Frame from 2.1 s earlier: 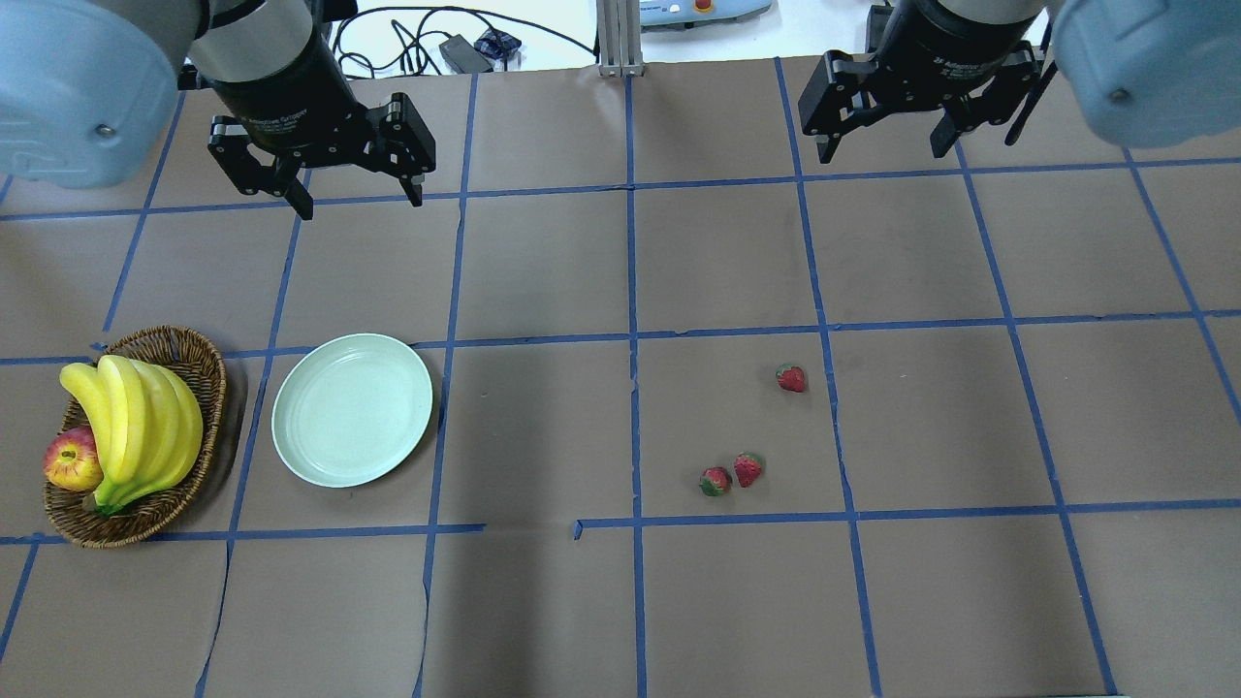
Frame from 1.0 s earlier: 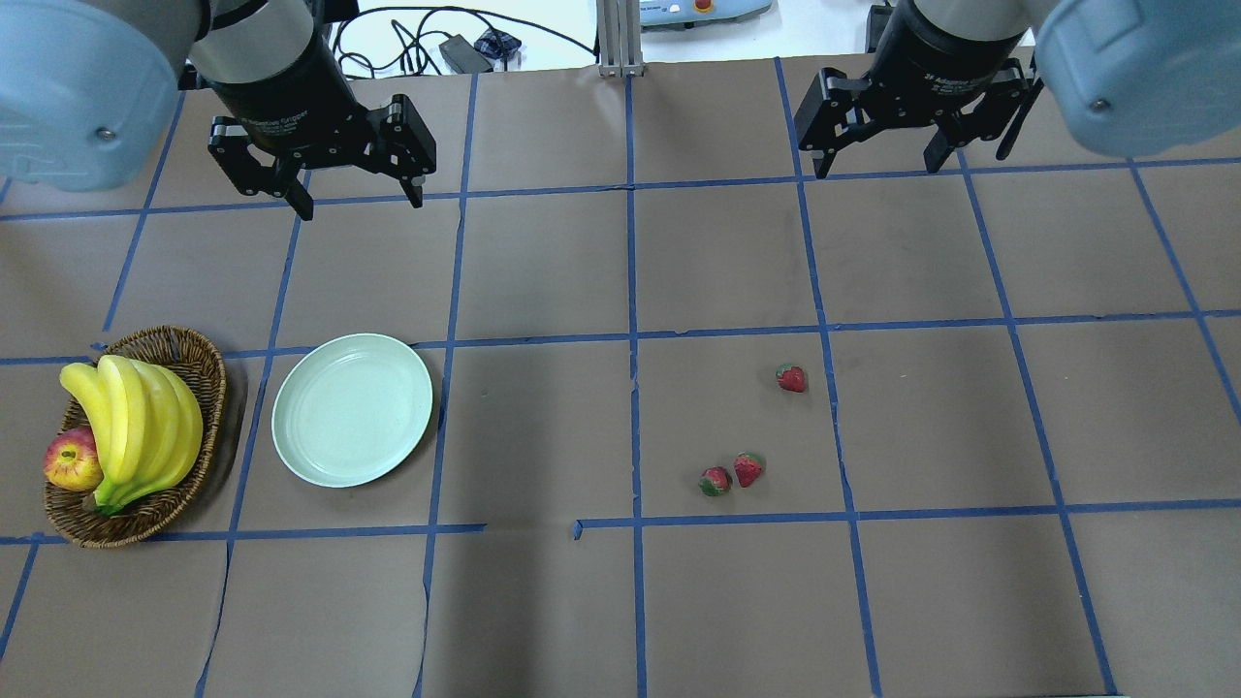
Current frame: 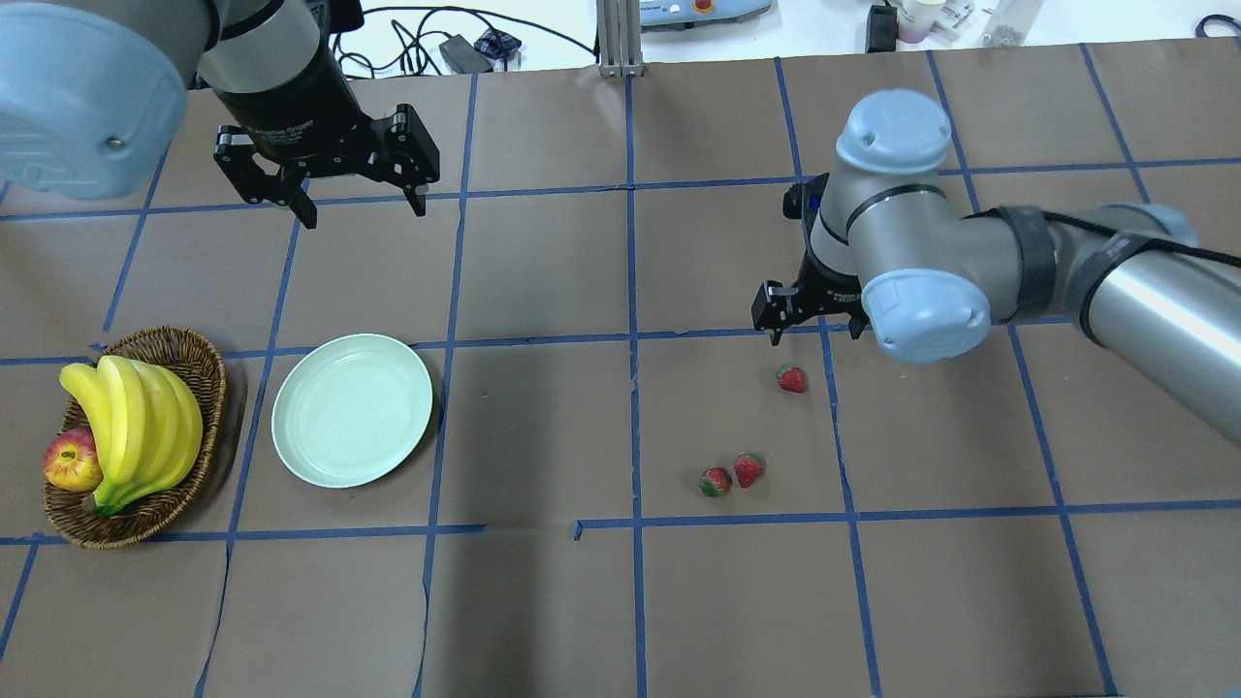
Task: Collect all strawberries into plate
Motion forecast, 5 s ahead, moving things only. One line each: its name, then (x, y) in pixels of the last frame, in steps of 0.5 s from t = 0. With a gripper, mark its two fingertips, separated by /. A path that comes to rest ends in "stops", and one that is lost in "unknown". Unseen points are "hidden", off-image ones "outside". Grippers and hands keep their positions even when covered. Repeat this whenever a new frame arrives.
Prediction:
red strawberry: (791, 378) (791, 378) (802, 373) (796, 355) (675, 359) (601, 411) (590, 410) stops
robot's right gripper: (780, 335)/(854, 330) (775, 385)/(842, 380) (791, 379)/(821, 377) (768, 341)/(792, 339) (661, 348)/(686, 346) (594, 413)/(618, 408) (579, 416)/(622, 407) (628, 362)/(700, 354) (715, 403)/(789, 405) (727, 436)/(799, 438) (734, 461)/(802, 463)

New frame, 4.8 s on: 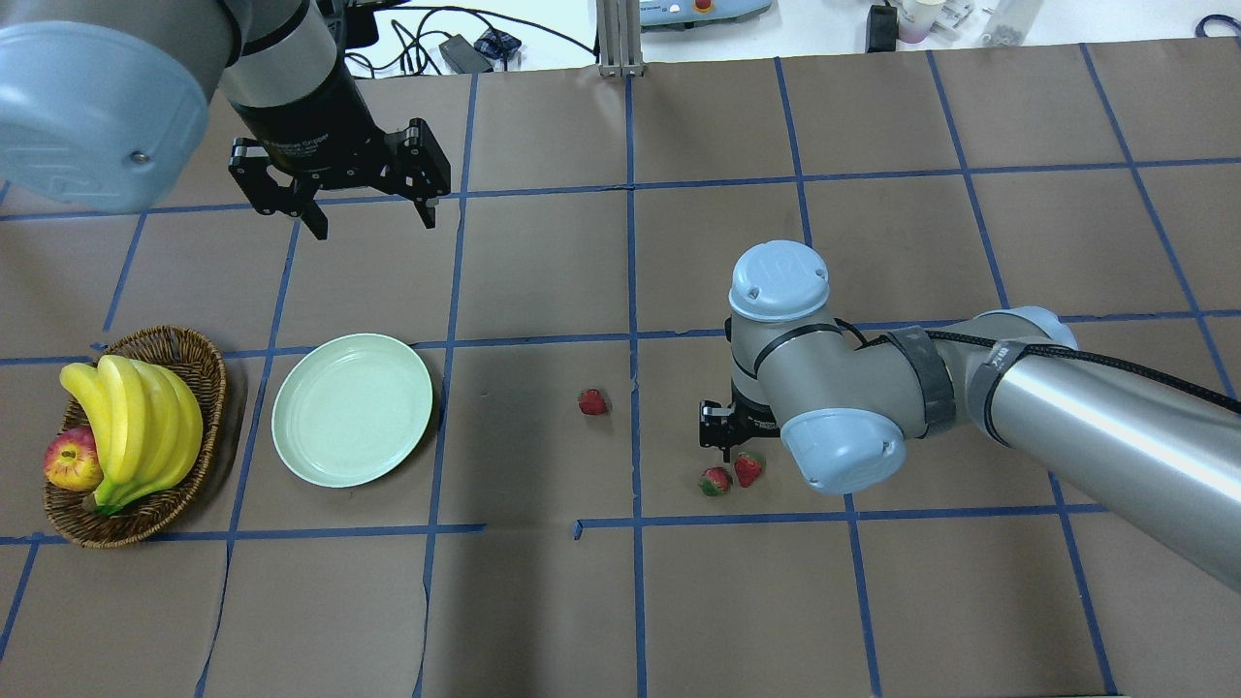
red strawberry: (748, 467) (755, 469) (765, 467) (751, 408) (630, 399) (549, 404) (524, 412) (516, 415) (508, 417) stops
robot's right gripper: (733, 453)/(801, 456) (738, 468)/(799, 470) (755, 472)/(782, 472) (743, 415)/(770, 415) (620, 392)/(647, 394) (520, 398)/(547, 400) (523, 412)/(548, 413) (513, 401)/(577, 403) (608, 384)/(684, 384) (676, 431)/(750, 425) (683, 457)/(753, 458)

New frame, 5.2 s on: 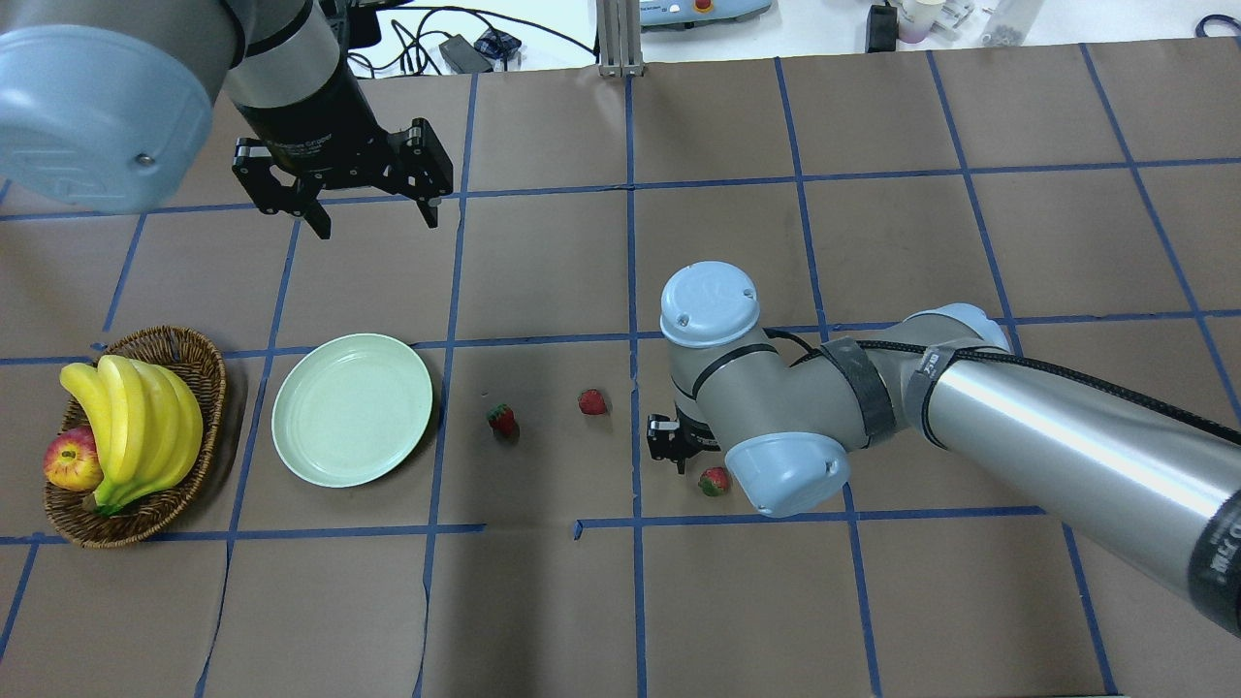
red strawberry: (716, 481) (716, 480) (692, 465) (619, 433) (577, 437) (549, 446) (525, 434) stops
robot's right gripper: (688, 466)/(752, 468) (692, 480)/(751, 484) (699, 467)/(725, 469) (596, 429)/(622, 435) (546, 434)/(571, 438) (535, 430)/(579, 436) (594, 368)/(668, 375) (757, 279)/(847, 284) (823, 240)/(927, 241) (827, 206)/(933, 207) (823, 194)/(929, 188)

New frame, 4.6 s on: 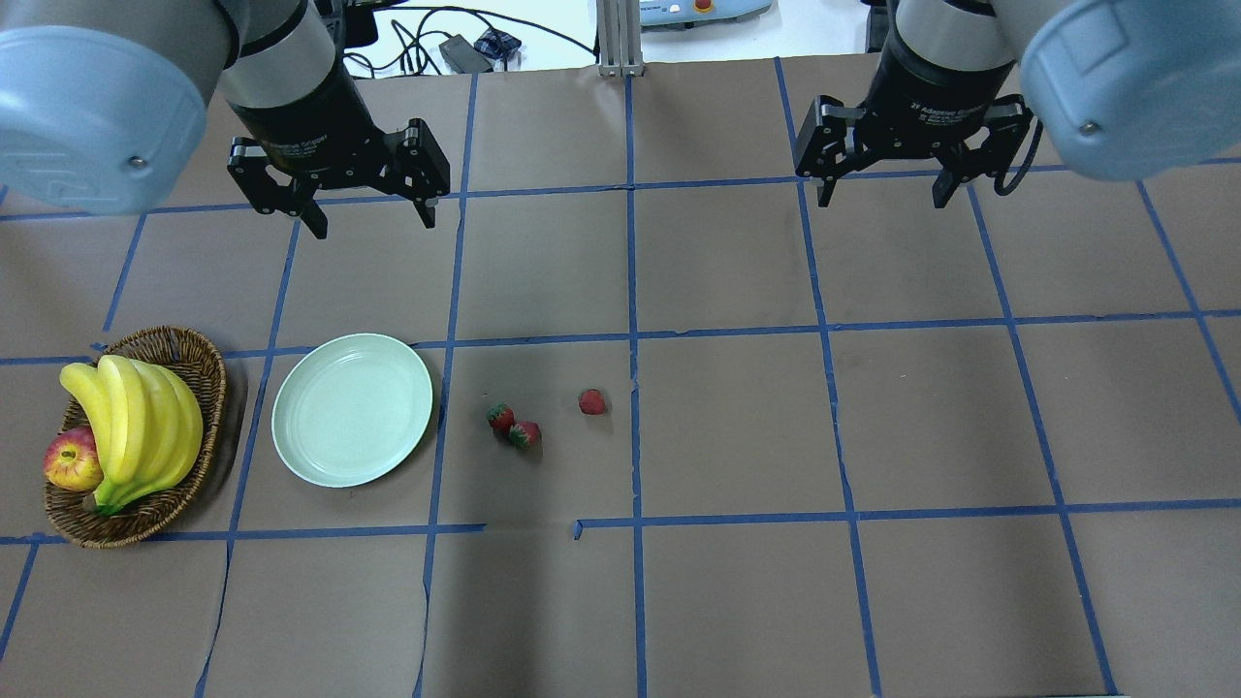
red strawberry: (500, 419) (500, 419) (500, 419) (500, 419) (500, 419) (500, 419) (499, 417) (485, 407) (434, 393) (336, 410) (346, 424)
robot's left gripper: (328, 230)/(427, 219) (329, 232)/(428, 221) (345, 250)/(440, 239) (419, 320)/(496, 311) (451, 397)/(518, 381) (468, 412)/(524, 387) (484, 427)/(510, 415) (471, 407)/(495, 399) (376, 375)/(402, 370) (326, 410)/(353, 405) (303, 408)/(373, 398)

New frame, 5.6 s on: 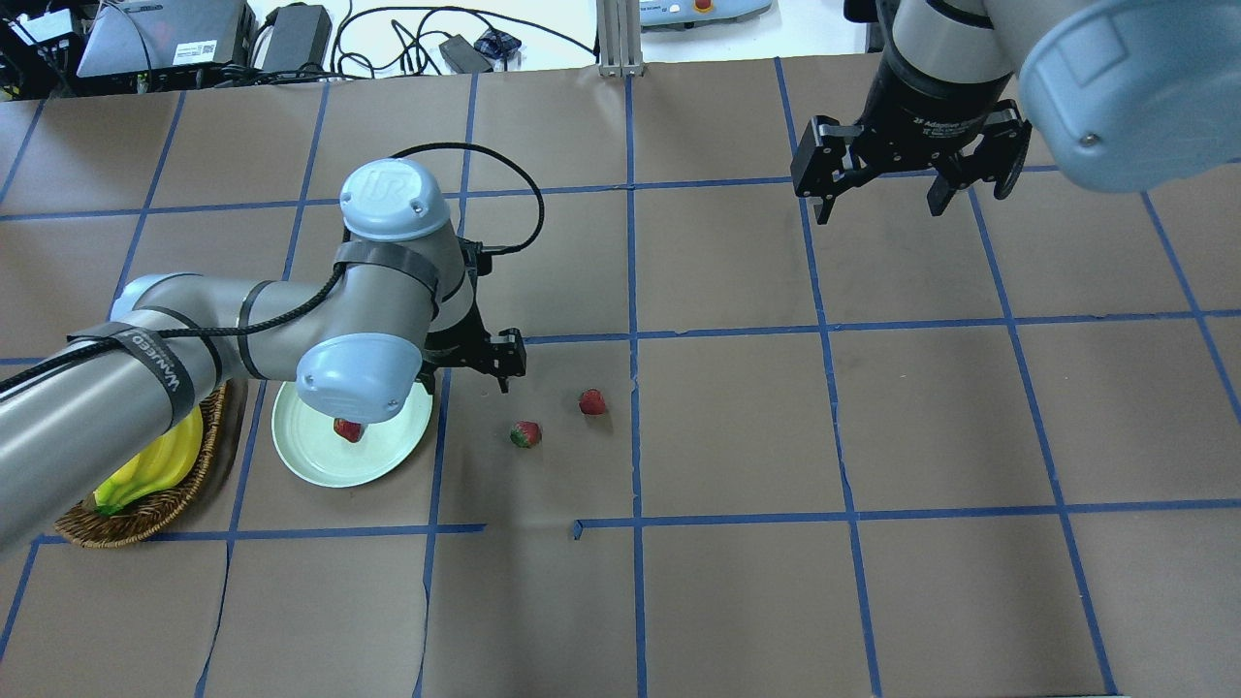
red strawberry: (525, 434) (525, 434) (526, 435) (525, 435) (514, 421) (445, 406) (381, 404) (389, 407) stops
robot's left gripper: (429, 384)/(497, 382) (492, 420)/(550, 418) (507, 423)/(551, 421) (515, 429)/(537, 428) (500, 405)/(522, 405) (398, 380)/(421, 382) (369, 404)/(398, 406) (381, 376)/(451, 377) (501, 373)/(571, 362) (554, 393)/(616, 378) (576, 405)/(610, 396)

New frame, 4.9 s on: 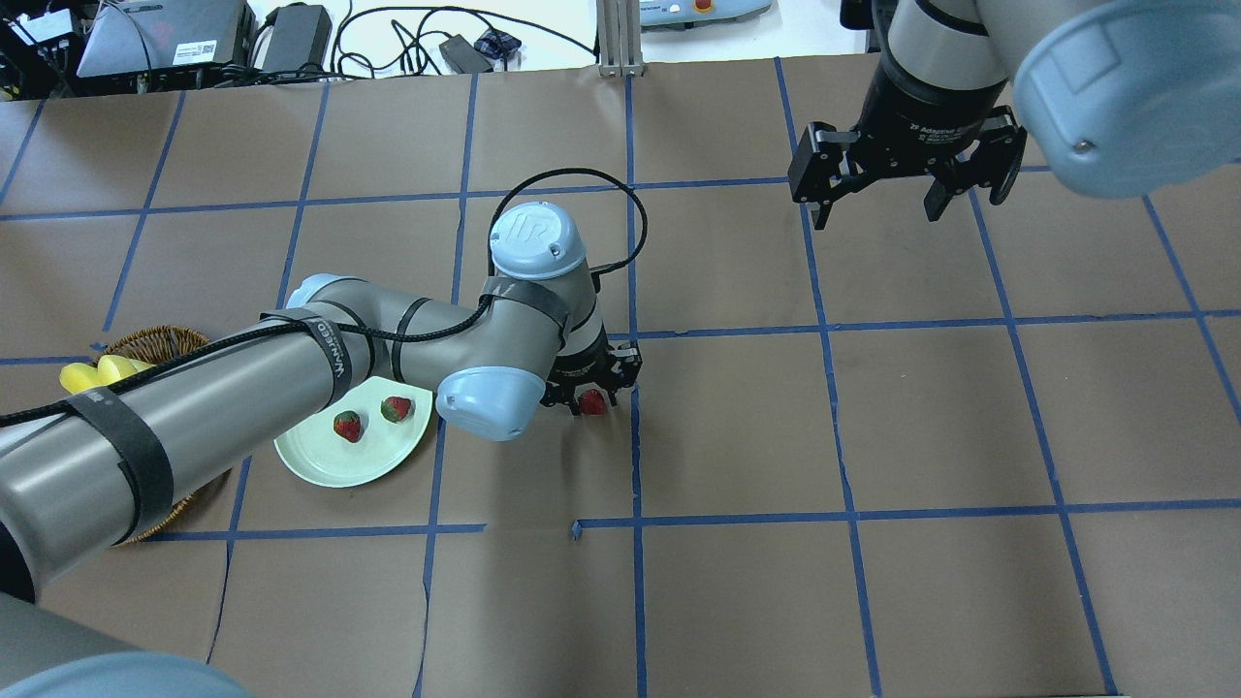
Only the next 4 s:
red strawberry: (593, 401) (534, 393) (452, 381) (386, 390) (332, 403) (328, 404) (318, 406) stops
robot's left gripper: (572, 405)/(614, 395) (567, 390)/(590, 385) (457, 377)/(482, 375) (341, 401)/(366, 401) (323, 405)/(347, 405) (297, 393)/(359, 393) (279, 316)/(358, 317) (337, 222)/(427, 213) (326, 195)/(426, 184)

